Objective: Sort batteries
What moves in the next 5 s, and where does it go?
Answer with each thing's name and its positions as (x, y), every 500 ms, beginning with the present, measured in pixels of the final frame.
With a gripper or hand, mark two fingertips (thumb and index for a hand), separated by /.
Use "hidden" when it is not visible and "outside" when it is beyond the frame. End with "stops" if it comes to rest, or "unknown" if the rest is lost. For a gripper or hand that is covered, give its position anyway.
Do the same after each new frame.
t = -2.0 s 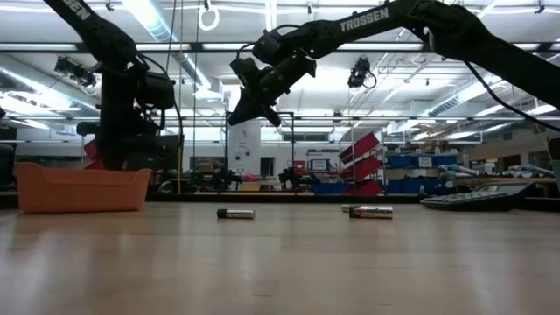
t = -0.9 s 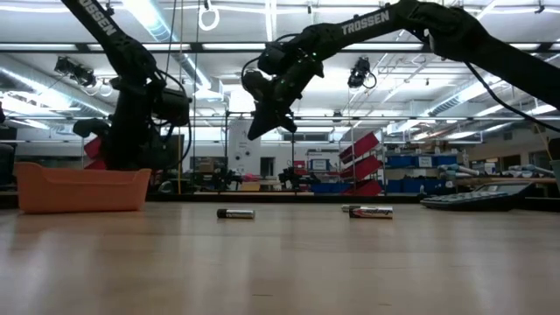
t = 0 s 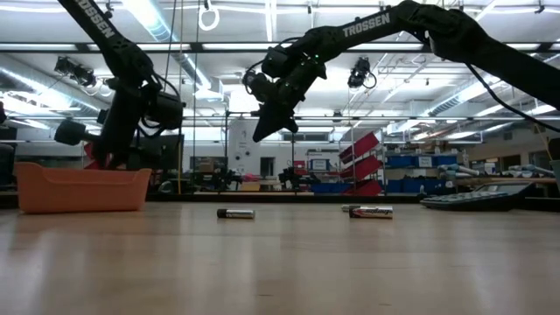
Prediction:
robot's left gripper: (101, 178)/(101, 178) (97, 190)/(97, 190) (102, 194)/(102, 194) (84, 191)/(84, 191) (92, 201)/(92, 201) (93, 202)/(93, 202) (98, 203)/(98, 203) (107, 186)/(107, 186) (100, 189)/(100, 189) (94, 190)/(94, 190) (104, 195)/(104, 195)

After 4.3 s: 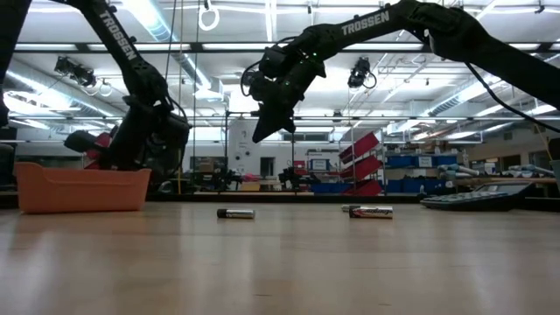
robot's left gripper: (100, 190)/(100, 190) (99, 192)/(99, 192) (104, 194)/(104, 194) (123, 159)/(123, 159) (127, 66)/(127, 66) (114, 46)/(114, 46) (119, 47)/(119, 47) (159, 68)/(159, 68) (204, 76)/(204, 76) (167, 99)/(167, 99) (164, 116)/(164, 116)
robot's right gripper: (253, 139)/(253, 139) (252, 138)/(252, 139) (253, 139)/(253, 139) (249, 134)/(249, 134) (206, 94)/(206, 94) (178, 54)/(179, 54) (168, 81)/(168, 81) (242, 101)/(242, 102) (289, 94)/(289, 95) stops

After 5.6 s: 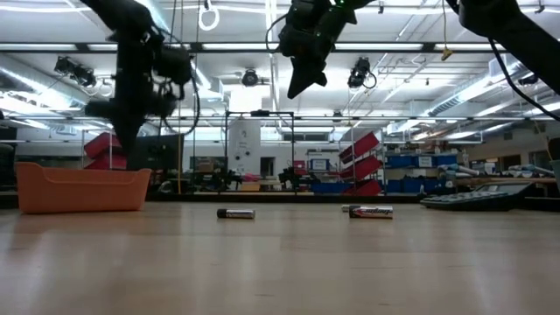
robot's left gripper: (127, 150)/(127, 150) (106, 184)/(106, 184) (110, 192)/(110, 192) (119, 194)/(116, 195) (117, 187)/(112, 193) (117, 196)/(111, 203) (115, 202)/(108, 208) (113, 205)/(109, 207) (128, 203)/(127, 203) (142, 198)/(142, 198) (187, 152)/(187, 152)
robot's right gripper: (288, 95)/(288, 95) (286, 94)/(286, 94) (286, 94)/(286, 94) (291, 95)/(291, 95) (289, 94)/(290, 94) (286, 92)/(286, 92) (280, 89)/(280, 89) (280, 88)/(280, 88) (279, 88)/(279, 88) (280, 88)/(280, 88) (279, 107)/(279, 107)

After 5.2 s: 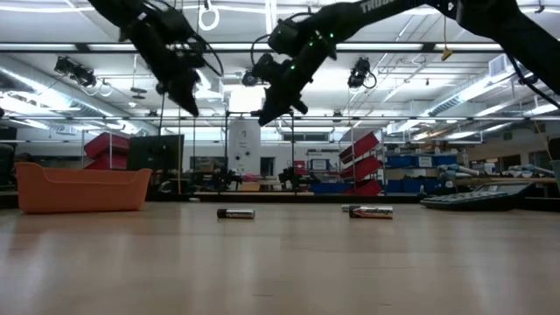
robot's left gripper: (197, 118)/(197, 118) (180, 97)/(180, 97) (184, 130)/(184, 130) (189, 180)/(189, 180) (190, 191)/(190, 191) (196, 189)/(193, 190) (195, 198)/(190, 200) (193, 203)/(189, 204) (193, 205)/(192, 205) (196, 206)/(192, 207) (186, 211)/(185, 211)
robot's right gripper: (261, 121)/(261, 121) (221, 113)/(221, 113) (213, 119)/(213, 120) (262, 115)/(262, 115) (265, 124)/(265, 124) (264, 124)/(264, 124) (264, 123)/(264, 123) (262, 122)/(262, 122) (267, 125)/(267, 125) (264, 123)/(264, 123) (263, 117)/(263, 118)

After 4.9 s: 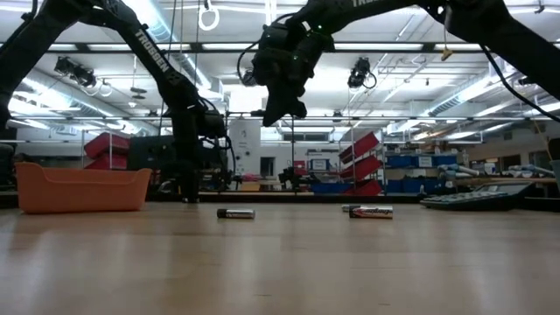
small silver battery: (191, 200) (190, 192) (188, 147) (134, 116) (103, 157) hidden hidden hidden hidden hidden hidden
robot's left gripper: (188, 210)/(188, 210) (190, 196)/(190, 196) (207, 143)/(207, 143) (138, 117)/(138, 117) (106, 160)/(106, 161) (136, 152)/(136, 152) (165, 106)/(162, 103) (133, 58)/(127, 52) (115, 52)/(107, 46) (117, 66)/(110, 61) (126, 52)/(118, 47)
robot's right gripper: (264, 122)/(264, 122) (267, 76)/(267, 76) (281, 70)/(281, 71) (283, 76)/(283, 76) (269, 61)/(269, 61) (301, 78)/(301, 78) (245, 120)/(245, 120) (208, 90)/(209, 91) (239, 155)/(245, 156) (235, 181)/(244, 182) (235, 214)/(244, 212)

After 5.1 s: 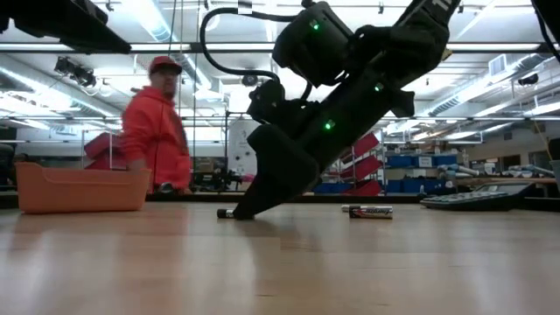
black and silver battery: (236, 214) (236, 203) (192, 198) (87, 204) (23, 210) (21, 210) (21, 211) (9, 213) (10, 213) (30, 181) (70, 120)
hand on the left: outside outside (239, 197)/(234, 205) (289, 197)/(285, 205) (313, 199)/(308, 206) (322, 198)/(317, 205) (350, 195)/(344, 203) (342, 197)/(337, 204) (333, 199)/(327, 206) (334, 199)/(329, 206) outside
hand on the right: outside outside outside outside outside (423, 196)/(430, 204) (473, 192)/(482, 202) (483, 192)/(494, 202) (488, 192)/(499, 202) (480, 195)/(490, 204) outside
robot's left gripper: (128, 49)/(120, 45) (132, 57)/(125, 55) (146, 84)/(140, 86) (174, 84)/(168, 87) (43, 155)/(34, 149) outside (7, 212)/outside (19, 211)/outside outside outside (77, 120)/(77, 120)
robot's right gripper: (241, 219)/(248, 217) (246, 221)/(247, 221) (235, 166)/(236, 166) (222, 94)/(222, 94) (229, 122)/(229, 122) (227, 119)/(227, 119) (227, 119)/(227, 119) (228, 120)/(228, 120) (228, 120)/(228, 120) (227, 121)/(227, 121) (234, 132)/(234, 132)

